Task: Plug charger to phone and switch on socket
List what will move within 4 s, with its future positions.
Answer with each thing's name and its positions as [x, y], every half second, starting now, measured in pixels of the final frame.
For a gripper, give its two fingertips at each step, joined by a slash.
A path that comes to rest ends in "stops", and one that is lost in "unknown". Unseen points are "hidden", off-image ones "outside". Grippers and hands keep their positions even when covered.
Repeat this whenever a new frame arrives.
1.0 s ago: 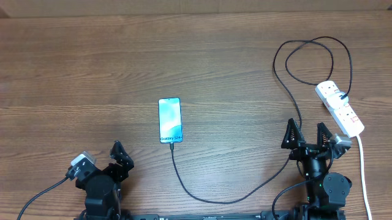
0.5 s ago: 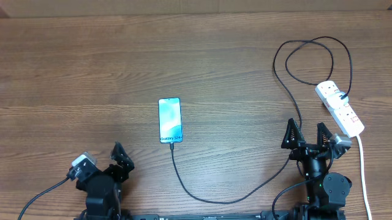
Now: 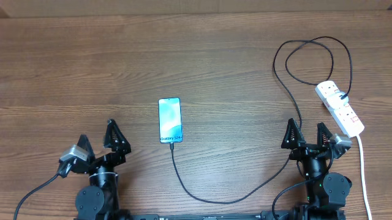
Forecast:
robot's left gripper: [86, 135]/[111, 122] [99, 131]/[129, 126] [102, 130]/[133, 128] stops

